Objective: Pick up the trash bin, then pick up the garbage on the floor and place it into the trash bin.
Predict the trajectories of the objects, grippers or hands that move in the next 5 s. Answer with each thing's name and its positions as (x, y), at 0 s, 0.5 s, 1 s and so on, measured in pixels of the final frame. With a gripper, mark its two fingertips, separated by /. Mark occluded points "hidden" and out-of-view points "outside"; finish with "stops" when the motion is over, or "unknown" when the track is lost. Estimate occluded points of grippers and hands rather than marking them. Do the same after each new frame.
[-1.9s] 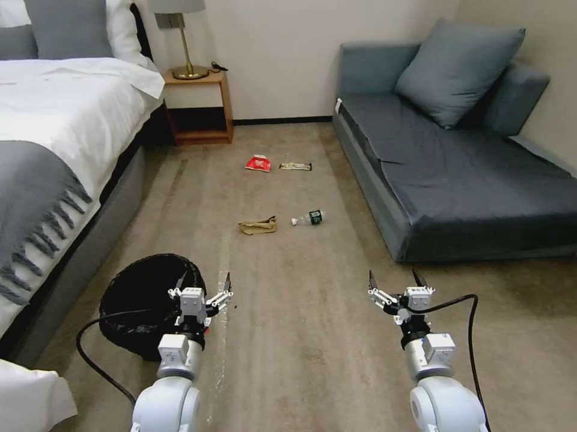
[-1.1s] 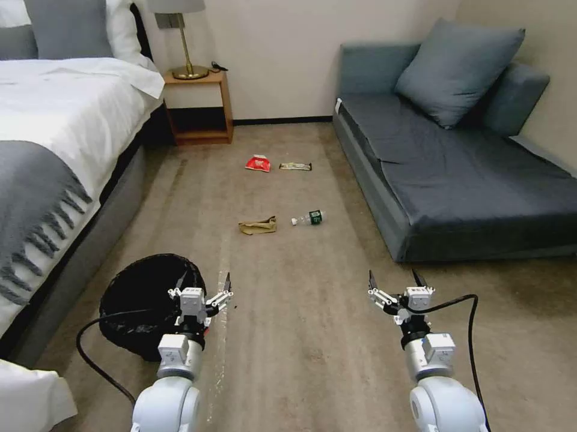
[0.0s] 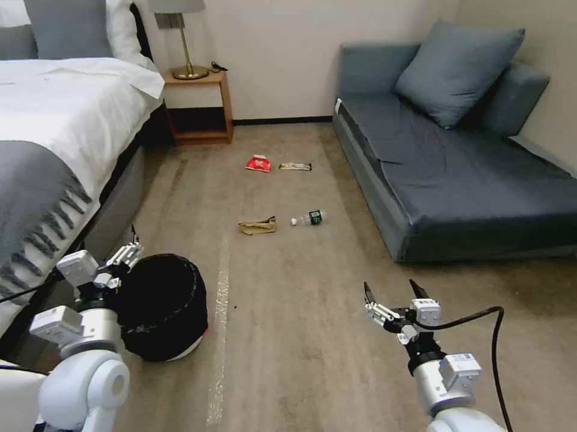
black-lined trash bin: (154, 307) (154, 307) (154, 307) (154, 307) (155, 307) (156, 307) (158, 307) (158, 300) (138, 285) (119, 289) (121, 292)
robot's left gripper: (85, 245)/(132, 228) (84, 258)/(129, 241) (58, 295)/(104, 276) (72, 298)/(115, 280) (84, 308)/(122, 289) (96, 314)/(129, 297) (112, 308)/(124, 302) (110, 295)/(112, 294) (81, 278)/(85, 277) (68, 278)/(72, 278) (73, 282)/(77, 281)
robot's right gripper: (410, 283)/(365, 285) (421, 284)/(376, 284) (420, 286)/(375, 285) (421, 285)/(377, 284) (424, 284)/(381, 282) (423, 285)/(380, 283) (423, 287)/(379, 285) (422, 289)/(379, 286) (412, 286)/(370, 285) (406, 283)/(364, 284) (407, 282)/(366, 283)

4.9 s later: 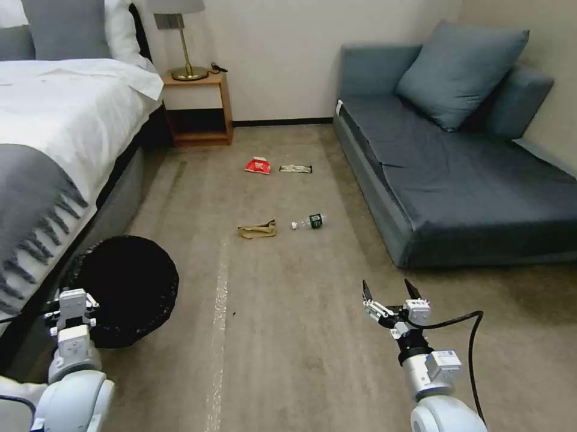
black-lined trash bin: (121, 292) (122, 293) (122, 294) (123, 296) (122, 298) (121, 298) (120, 293) (120, 289) (126, 299) (128, 306) (127, 307)
crumpled brown paper bag: (258, 230) (256, 242) (254, 261) (251, 278) (248, 301) (245, 321) (244, 331) (243, 340) stops
clear plastic bottle with green label: (309, 221) (310, 233) (312, 250) (313, 266) (315, 288) (318, 307) (318, 315) (319, 324) (319, 324) (319, 324) hidden
red snack packet: (258, 166) (257, 173) (255, 182) (253, 192) (251, 203) (250, 213) (249, 218) stops
robot's left gripper: (72, 282)/(75, 281) (76, 283)/(80, 282) (77, 284)/(81, 284) (78, 287)/(82, 286) (78, 290)/(81, 289) (76, 288)/(80, 287) (70, 286)/(73, 285) (70, 279)/(74, 279) (78, 287)/(82, 286) (79, 298)/(83, 298) (79, 297)/(83, 296)
robot's right gripper: (406, 282)/(365, 282) (407, 286)/(365, 286) (405, 288)/(364, 288) (403, 289)/(362, 290) (399, 291)/(358, 292) (397, 293)/(356, 295) (397, 285)/(356, 289) (364, 253)/(332, 265) (324, 233)/(302, 251) (262, 261)/(244, 286) (241, 310)/(230, 342)

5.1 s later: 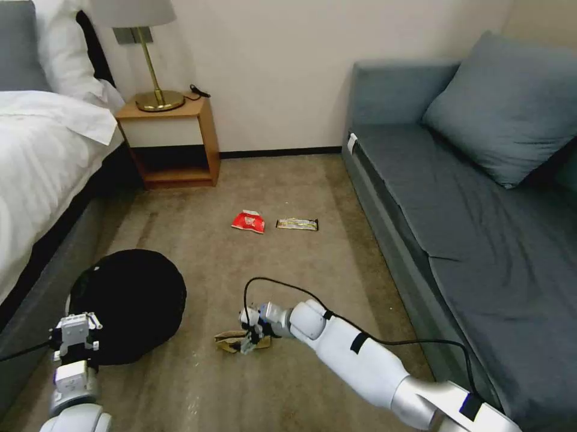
black-lined trash bin: (127, 307) (127, 310) (130, 311) (135, 315) (138, 315) (144, 312) (150, 310) (152, 310) (148, 313) stops
crumpled brown paper bag: (243, 340) (244, 341) (246, 340) (254, 320) (243, 280) (185, 262) (170, 281) (161, 298) (161, 312) (161, 323) (161, 322)
robot's left gripper: (79, 298)/(83, 297) (81, 300)/(84, 299) (83, 302)/(86, 302) (86, 307)/(89, 306) (89, 306)/(93, 305) (96, 302)/(100, 301) (103, 297)/(106, 297) (108, 296)/(111, 295) (103, 298)/(106, 297) stops
robot's right gripper: (241, 315)/(232, 348) (252, 328)/(247, 356) (253, 336)/(252, 345) (266, 324)/(266, 324) (259, 282)/(259, 282) (188, 276)/(188, 276) (166, 294)/(166, 294) (177, 295)/(169, 305) (199, 279)/(179, 310) (251, 289)/(243, 323) (309, 306)/(312, 338)

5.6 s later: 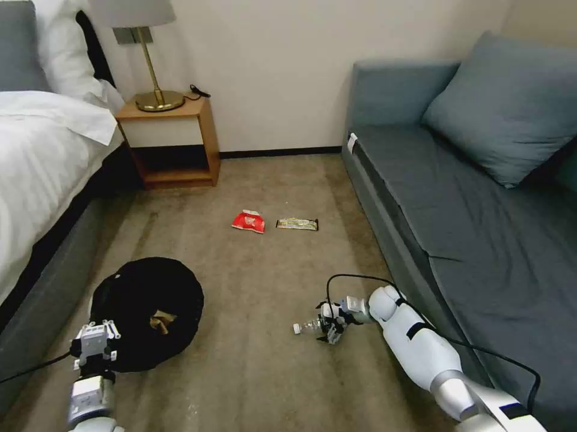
clear plastic bottle with green label: (319, 324) (320, 326) (316, 322) (247, 297) (187, 279) (164, 291) (160, 296) (164, 299) (164, 303) (165, 308) (166, 310)
robot's right gripper: (318, 308)/(318, 338) (319, 315)/(319, 336) (315, 318)/(315, 326) (263, 276)/(261, 284) (184, 278)/(178, 288) (149, 287)/(142, 297) (167, 293)/(158, 308) (172, 285)/(152, 320) (176, 267)/(151, 306) (250, 253)/(223, 279) (297, 259)/(272, 278)

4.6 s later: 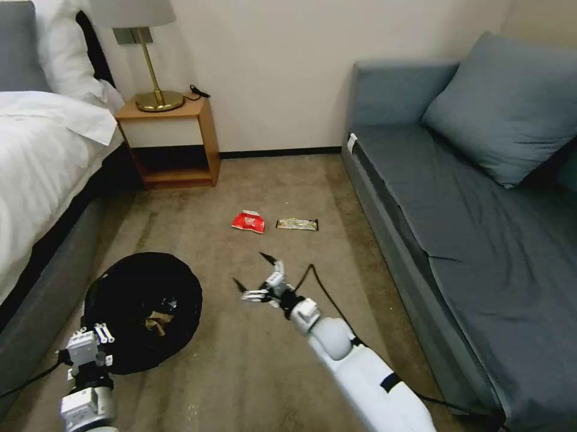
black-lined trash bin: (142, 312) (142, 315) (144, 320) (142, 320) (142, 320) (141, 322) (142, 322) (142, 321) (140, 321) (138, 323) (136, 326)
crumpled brown paper bag: (159, 322) (159, 325) (160, 328) (158, 329) (158, 329) (157, 331) (157, 331) (157, 331) (156, 331) (154, 332) (153, 335)
clear plastic bottle with green label: (165, 309) (166, 311) (167, 314) (165, 315) (165, 315) (164, 317) (165, 316) (164, 316) (163, 317) (161, 318) (160, 321)
red snack packet: (249, 222) (249, 222) (248, 228) (247, 239) (245, 252) (244, 267) (242, 286) (239, 305) (236, 327) (234, 336) (234, 336)
robot's left gripper: (91, 307)/(94, 306) (92, 309)/(96, 308) (95, 313)/(98, 312) (94, 313)/(98, 312) (94, 312)/(97, 311) (92, 314)/(96, 314) (94, 315)/(97, 314) (93, 314)/(97, 314) (93, 314)/(96, 314) (92, 315)/(95, 314) (87, 320)/(91, 319)
robot's right gripper: (261, 254)/(235, 279) (300, 260)/(275, 279) (302, 260)/(278, 280) (300, 260)/(276, 280) (297, 263)/(273, 283) (296, 264)/(272, 284) (296, 264)/(272, 285) (294, 266)/(270, 287) (292, 266)/(269, 287) (284, 258)/(263, 283) (251, 269)/(239, 297)

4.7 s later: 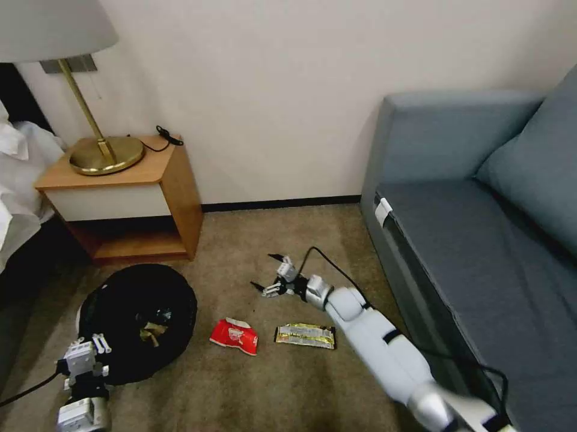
red snack packet: (234, 336) (234, 336) (234, 336) (236, 333) (237, 333) (238, 332) (245, 303) (214, 260) (159, 273) (152, 294) (160, 305)
robot's right gripper: (268, 256)/(251, 283) (251, 285)/(241, 314) (253, 307)/(243, 337) (255, 314)/(248, 339) (252, 321)/(249, 330) (250, 325)/(250, 325) (255, 305)/(255, 305) (243, 253)/(243, 253) (173, 273)/(173, 273) (168, 297)/(168, 297) (185, 298)/(180, 303)

